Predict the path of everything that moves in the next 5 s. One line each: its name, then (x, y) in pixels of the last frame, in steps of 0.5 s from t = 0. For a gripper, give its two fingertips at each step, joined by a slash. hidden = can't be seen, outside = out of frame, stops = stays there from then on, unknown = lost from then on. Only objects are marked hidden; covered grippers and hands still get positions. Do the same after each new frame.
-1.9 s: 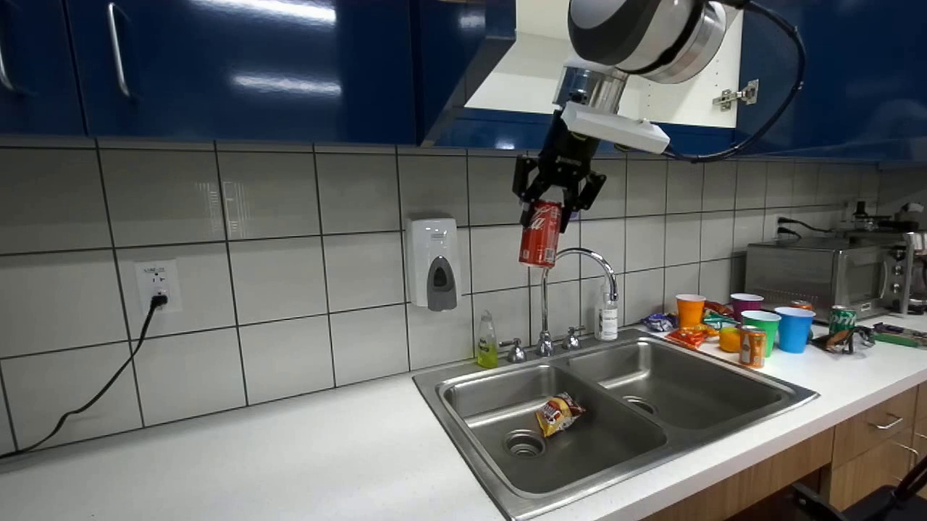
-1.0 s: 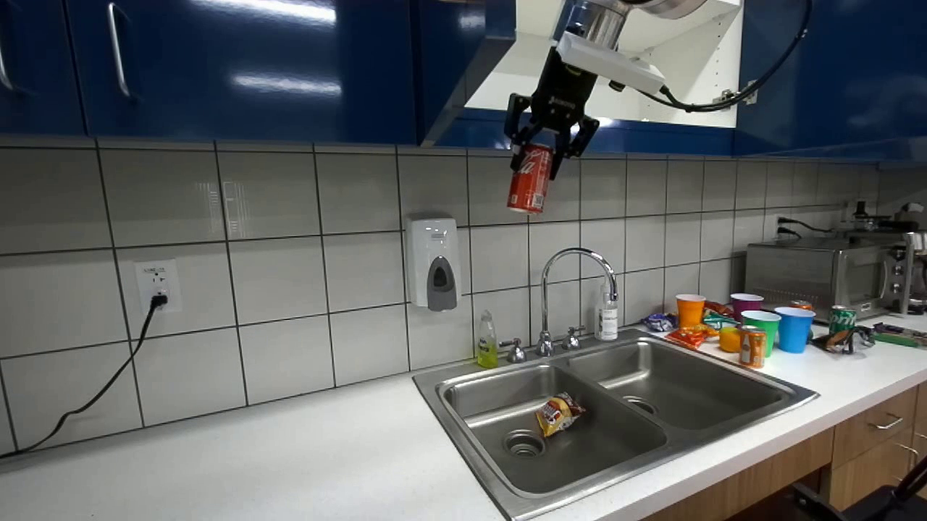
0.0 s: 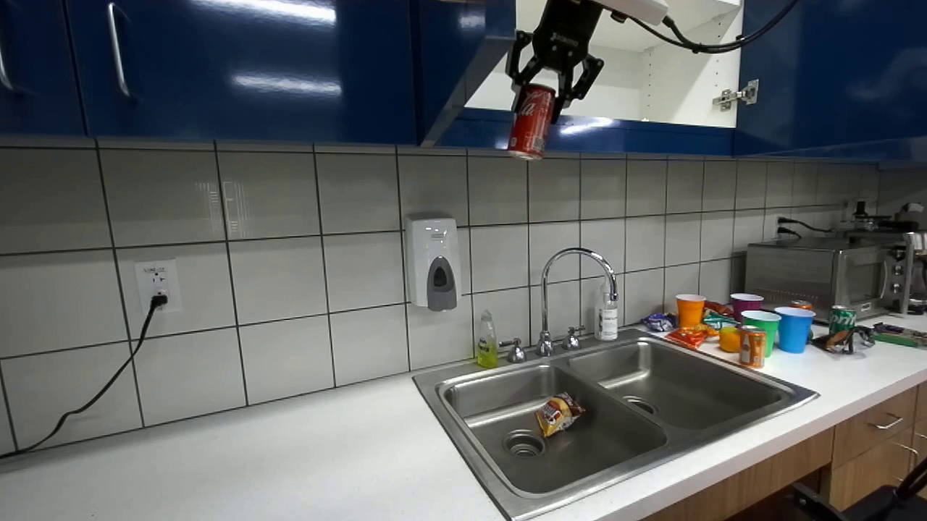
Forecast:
red Coca-Cola can: (532, 122) (535, 104) (539, 91) (540, 82) (540, 73) (540, 64) (539, 64) (535, 68) (529, 73) (523, 78) (521, 76)
gripper: (549, 121)/(517, 113) (553, 103)/(520, 94) (557, 91)/(524, 81) (559, 81)/(526, 70) (559, 69)/(526, 58) (559, 64)/(526, 52) (559, 65)/(525, 54) (553, 69)/(520, 58) (543, 79)/(511, 71) stops

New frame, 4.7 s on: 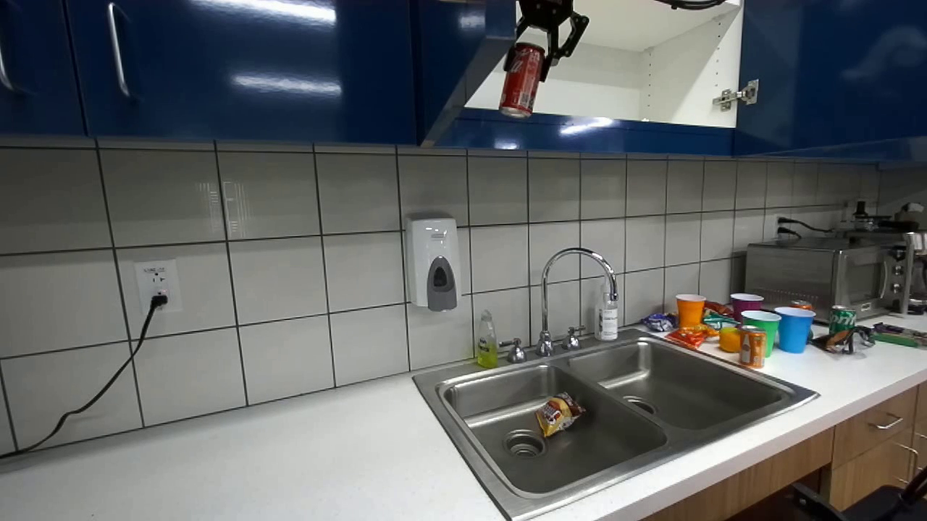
red Coca-Cola can: (521, 80) (521, 74) (521, 68) (524, 49) (524, 37) (518, 46) (514, 56) (510, 65) (509, 73) (506, 79) (505, 83)
gripper: (540, 80)/(508, 72) (540, 81)/(508, 73) (540, 69)/(508, 59) (545, 39)/(513, 30) (541, 35)/(510, 27) (535, 45)/(505, 39) (531, 56)/(501, 50) (527, 64)/(498, 59) (525, 72)/(497, 68) (522, 78)/(494, 74) (521, 81)/(493, 78)

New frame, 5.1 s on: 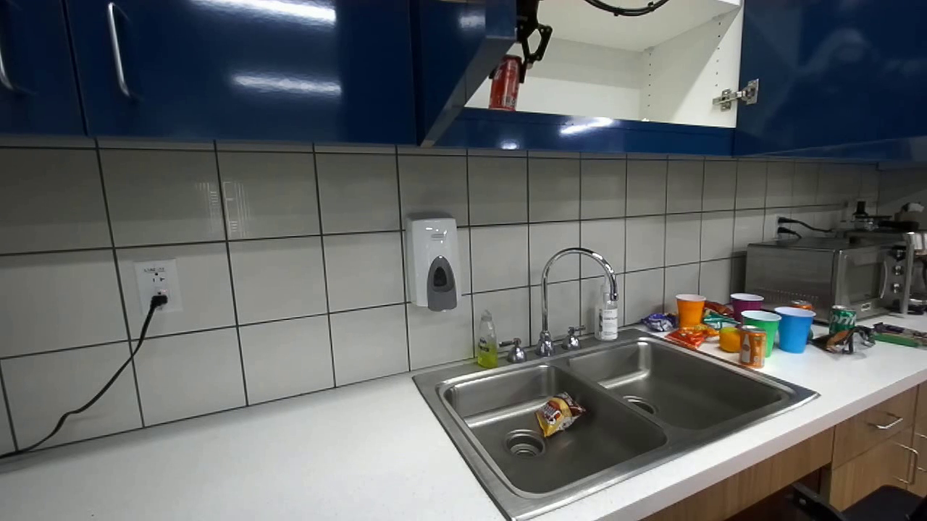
gripper: (521, 82)/(493, 79) (520, 84)/(493, 81) (521, 85)/(489, 82) (524, 86)/(483, 83) (523, 81)/(482, 77) (526, 79)/(485, 75) (535, 76)/(492, 71) (548, 79)/(503, 75) (566, 81)/(519, 78) (583, 90)/(534, 86) (593, 112)/(545, 108)

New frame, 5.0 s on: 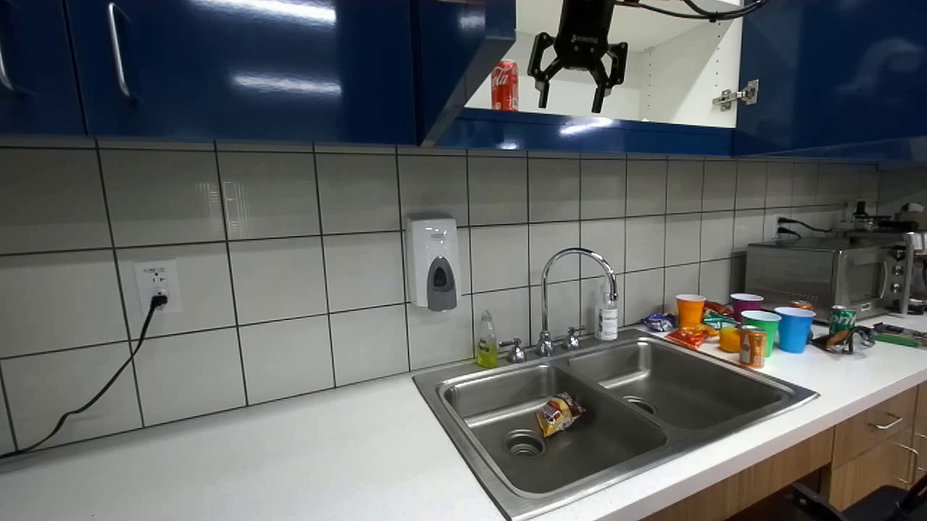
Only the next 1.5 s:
gripper: (593, 112)/(545, 108) (605, 146)/(559, 142) (614, 184)/(569, 183) (620, 207)/(575, 207)

